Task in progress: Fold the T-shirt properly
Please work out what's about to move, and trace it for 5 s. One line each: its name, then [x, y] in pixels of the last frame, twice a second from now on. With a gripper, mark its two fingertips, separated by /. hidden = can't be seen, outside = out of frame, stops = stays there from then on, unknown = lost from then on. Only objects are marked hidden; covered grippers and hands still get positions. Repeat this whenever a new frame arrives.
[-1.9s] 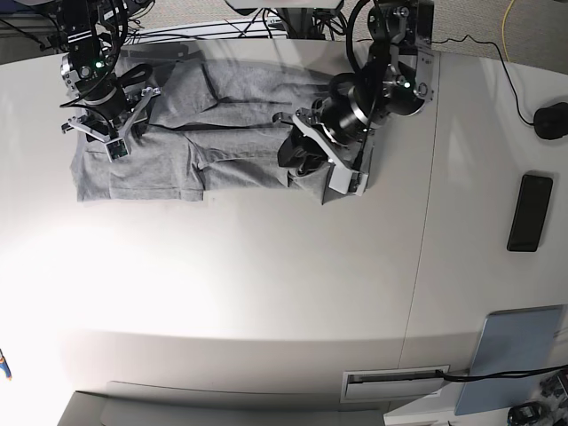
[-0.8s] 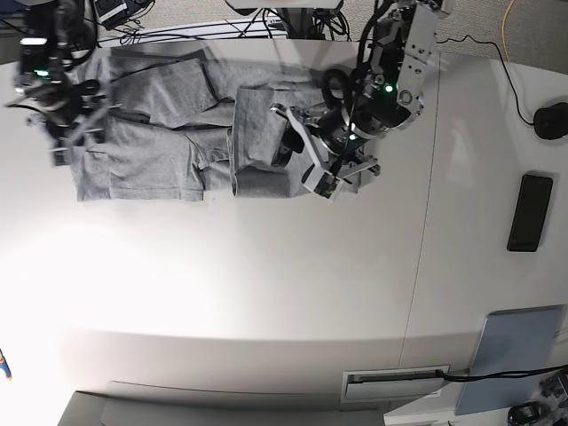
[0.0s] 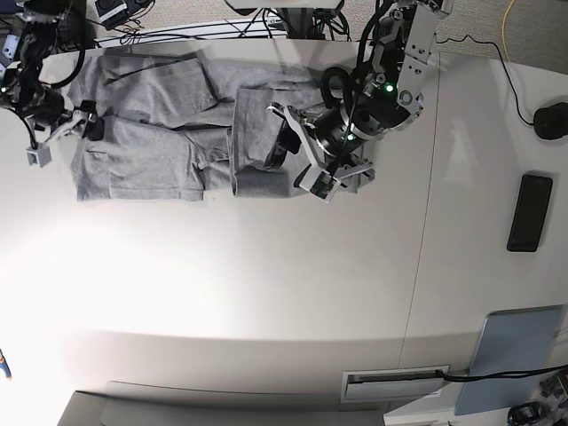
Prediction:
grey printed T-shirt: [217, 127] [217, 127] [215, 125] [216, 131] [224, 136] [242, 140] [252, 142] stops
robot's left gripper: [297, 186]/[271, 170] [297, 186]/[271, 170] [303, 185]/[277, 169] [340, 176]/[313, 163] [335, 157]/[310, 144] [330, 146]/[306, 133] [330, 147]/[306, 134] [364, 173]/[338, 159] [311, 177]/[285, 160] [295, 165]/[266, 150] [296, 155]/[269, 141]
robot's right gripper: [108, 131]/[86, 128] [127, 135]/[109, 131] [114, 132]/[112, 131] [102, 159]/[99, 159] [216, 162]/[212, 163] [291, 151]/[288, 153] [351, 122]/[337, 140] [268, 177]/[250, 188] [127, 183]/[108, 187] [119, 180]/[100, 184] [119, 180]/[100, 184]

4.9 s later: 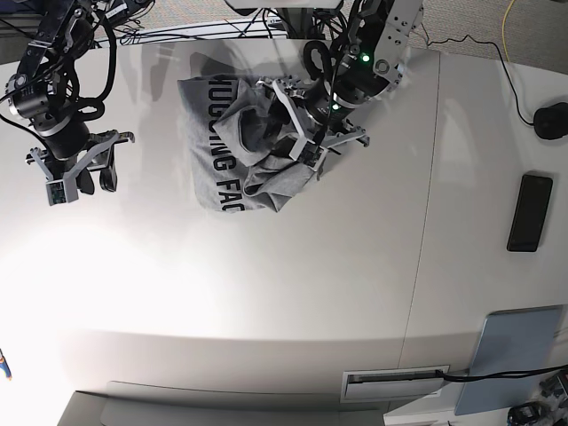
grey printed T-shirt: [252, 142] [252, 142] [252, 142] [252, 142] [254, 142] [289, 129] [298, 126] [300, 127] [303, 130] stops
robot's left gripper: [296, 155]/[270, 141] [292, 153]/[265, 139] [276, 178]/[249, 160] [262, 164]/[237, 146] [288, 139]/[284, 136] [388, 102]/[381, 97] [361, 152]/[333, 134] [338, 158]/[311, 145] [380, 228]/[369, 225] [343, 195]/[341, 195] [326, 92]/[325, 91]
robot's right gripper: [119, 180]/[100, 184] [119, 180]/[100, 184] [120, 173]/[100, 177] [116, 173]/[96, 177] [114, 176]/[94, 180] [114, 174]/[95, 178] [114, 174]/[95, 178] [114, 174]/[95, 178] [114, 174]/[95, 178] [127, 184]/[126, 184] [201, 207]/[200, 207]

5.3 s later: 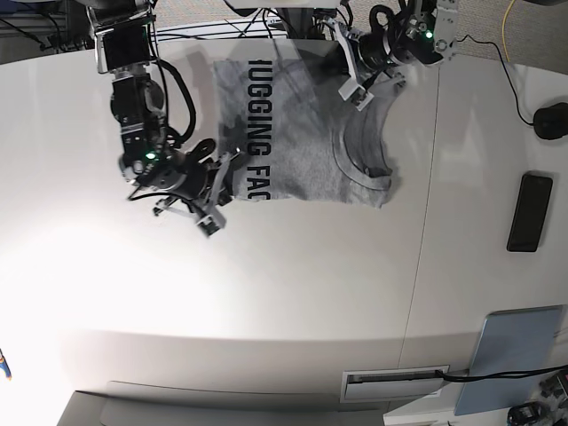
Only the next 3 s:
grey printed T-shirt: [304, 131] [312, 184] stops
robot's left gripper: [328, 72]/[326, 71] [363, 167]/[362, 167] [397, 208]/[396, 207] [406, 145]/[405, 144] [427, 35]/[426, 35] outside outside
robot's right gripper: [229, 192]/[228, 192] [234, 165]/[234, 166] [233, 131]/[233, 131] [128, 96]/[127, 96] outside outside outside

